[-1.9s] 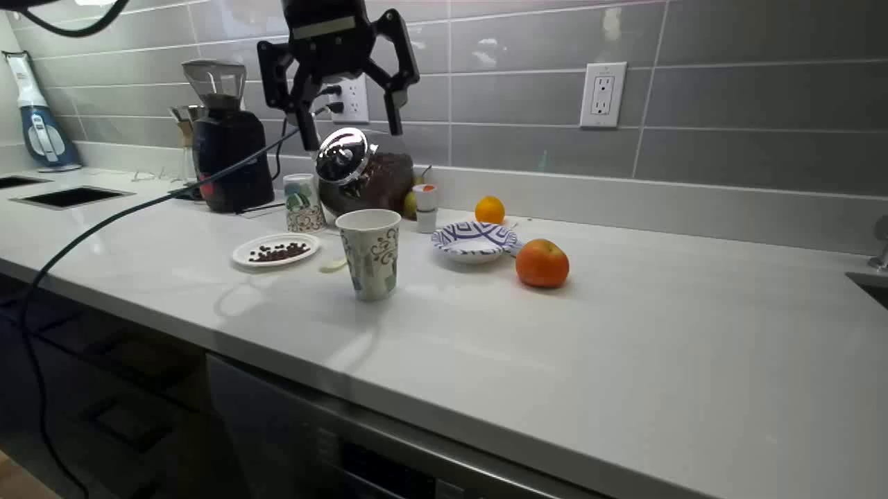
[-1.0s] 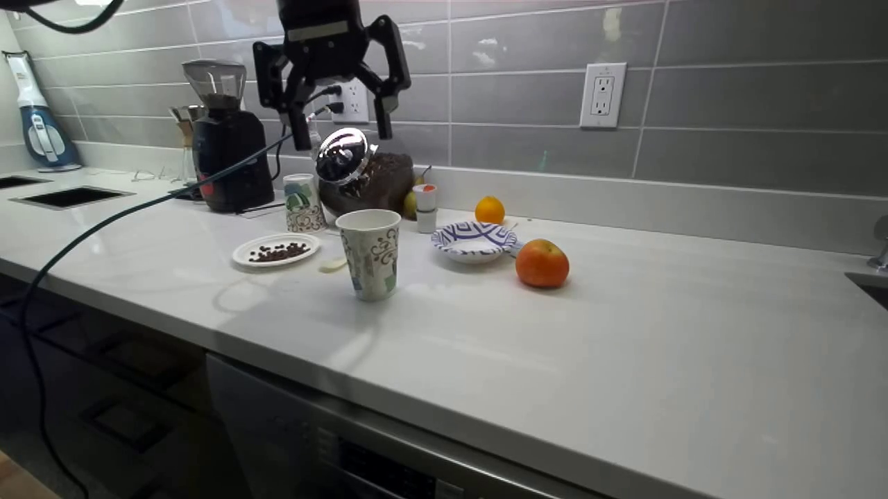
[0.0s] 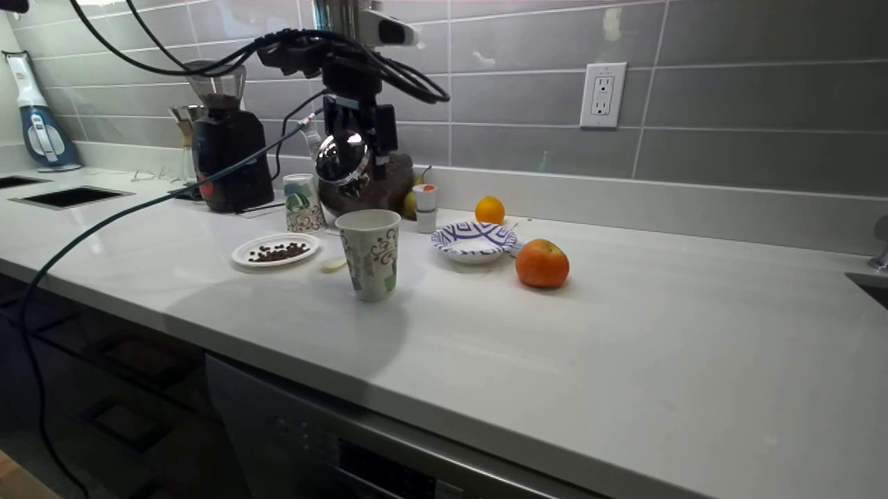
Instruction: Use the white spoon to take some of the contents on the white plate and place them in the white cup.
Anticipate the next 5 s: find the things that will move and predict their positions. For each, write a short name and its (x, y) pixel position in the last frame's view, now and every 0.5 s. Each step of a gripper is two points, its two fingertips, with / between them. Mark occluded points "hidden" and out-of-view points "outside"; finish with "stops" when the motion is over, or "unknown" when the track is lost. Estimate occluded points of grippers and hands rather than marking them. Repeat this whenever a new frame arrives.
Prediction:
white plastic spoon: (355, 258) (355, 258) (355, 258) (355, 258) (355, 258) (355, 258) (355, 258) (355, 257) (354, 257) (351, 254) (325, 223)
gripper: (379, 179)/(349, 167) (379, 174)/(348, 161) (366, 194)/(337, 180) (369, 211)/(344, 194) (379, 233)/(353, 214) (373, 244)/(351, 228) (366, 252)/(350, 241) (358, 258)/(347, 251) (359, 259)/(354, 256) (354, 252)/(350, 249) (326, 227)/(322, 225)

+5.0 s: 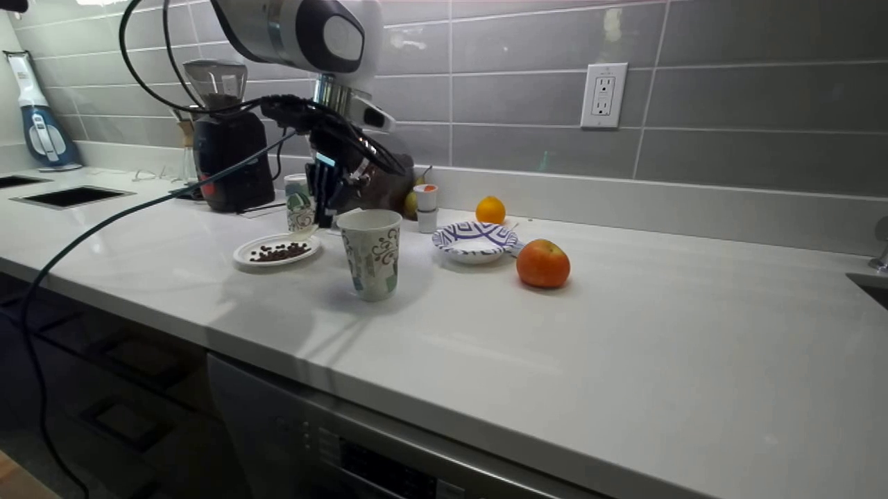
white plastic spoon: (325, 223) (327, 226) (309, 219) (308, 224) (308, 222) (309, 223) (308, 217) (302, 212) (296, 210) stops
white patterned paper cup: (369, 254) (369, 254) (369, 254) (368, 253) (351, 244) (352, 245) (366, 250) (374, 252) stops
gripper: (326, 227)/(322, 225) (329, 230)/(325, 227) (310, 223)/(307, 220) (308, 226)/(305, 223) (308, 224)/(305, 220) (307, 226)/(304, 222) (306, 222)/(303, 219) (304, 210)/(300, 207) (286, 207)/(280, 205) (289, 212)/(282, 210) (293, 212)/(286, 210)

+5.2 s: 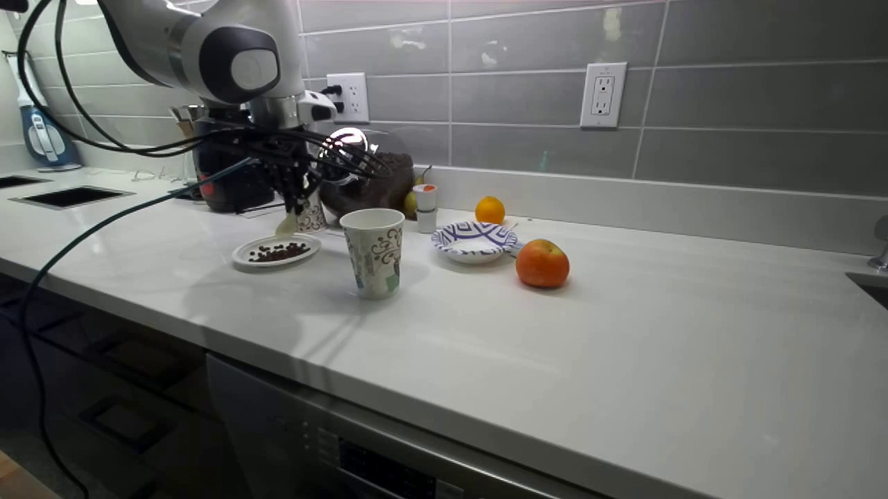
white plastic spoon: (298, 208) (298, 213) (299, 218) (296, 221) (292, 223) (287, 225) (287, 225) (288, 225) (287, 225) (285, 227) (280, 232)
small white plate: (276, 251) (275, 251) (273, 252) (269, 254) (265, 257) (261, 259) (261, 259) (261, 259) (261, 259) (259, 260) (252, 263)
gripper: (298, 211)/(292, 210) (298, 217)/(292, 216) (298, 220)/(293, 218) (298, 223)/(292, 221) (290, 227)/(284, 225) (286, 230)/(280, 228) (286, 231)/(280, 229) (288, 231)/(281, 229) (286, 230)/(280, 229) (285, 232)/(279, 231) (281, 237)/(274, 236)

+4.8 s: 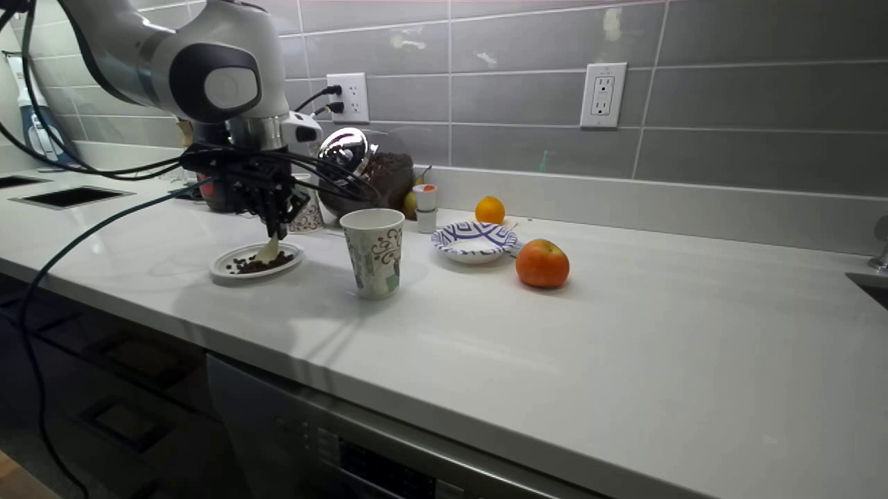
white plastic spoon: (283, 229) (275, 236) (266, 243) (271, 247) (277, 251) (296, 248) (315, 245) (335, 240) (347, 237) (357, 233) (358, 228)
small white plate: (257, 261) (245, 268) (233, 275) (234, 278) (237, 281) (260, 275) (282, 268) (303, 262) (317, 259) (328, 256) (330, 255)
gripper: (282, 236)/(275, 234) (276, 241)/(269, 239) (263, 251)/(257, 249) (263, 257)/(256, 256) (274, 260)/(267, 258) (293, 256)/(288, 255) (317, 249)/(312, 248) (341, 244)/(337, 242) (359, 237)/(356, 235) stops

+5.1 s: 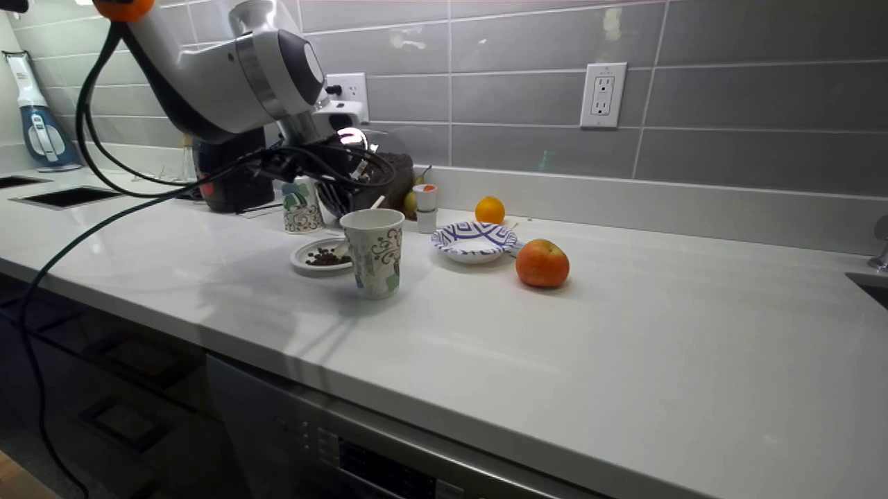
white plastic spoon: (358, 227) (356, 225) (353, 225) (351, 225) (350, 225) (349, 226) (349, 226) (346, 227) (344, 228) (341, 230) (336, 231)
small white plate: (330, 255) (330, 255) (330, 255) (329, 255) (329, 255) (329, 255) (329, 255) (325, 256) (323, 256) (319, 258) (313, 259)
gripper: (359, 229)/(356, 227) (358, 224)/(354, 222) (356, 225)/(352, 223) (352, 227)/(348, 226) (351, 226)/(346, 225) (349, 227)/(345, 225) (351, 228)/(347, 226) (347, 231)/(343, 230) (345, 231)/(340, 230) (341, 232)/(337, 231) (336, 234)/(332, 232)

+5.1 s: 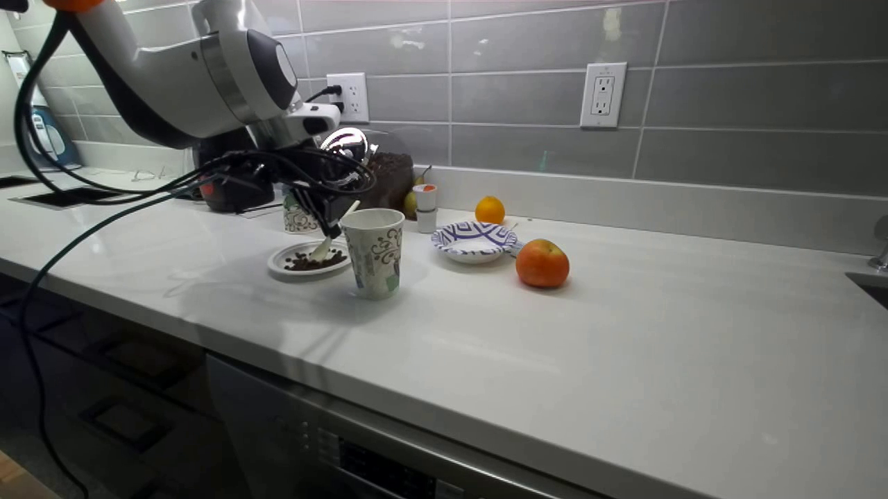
white plastic spoon: (334, 231) (330, 233) (327, 231) (322, 231) (314, 218) (320, 190) (348, 172) (387, 167) (395, 167) (405, 165) (407, 158)
gripper: (335, 235)/(331, 233) (330, 236)/(326, 235) (329, 233)/(325, 232) (323, 235)/(319, 233) (318, 223)/(314, 222) (314, 188)/(309, 187) (351, 174)/(347, 174) (392, 169)/(388, 169) (391, 174)/(389, 175) (410, 167)/(409, 168) (407, 158)/(407, 160)

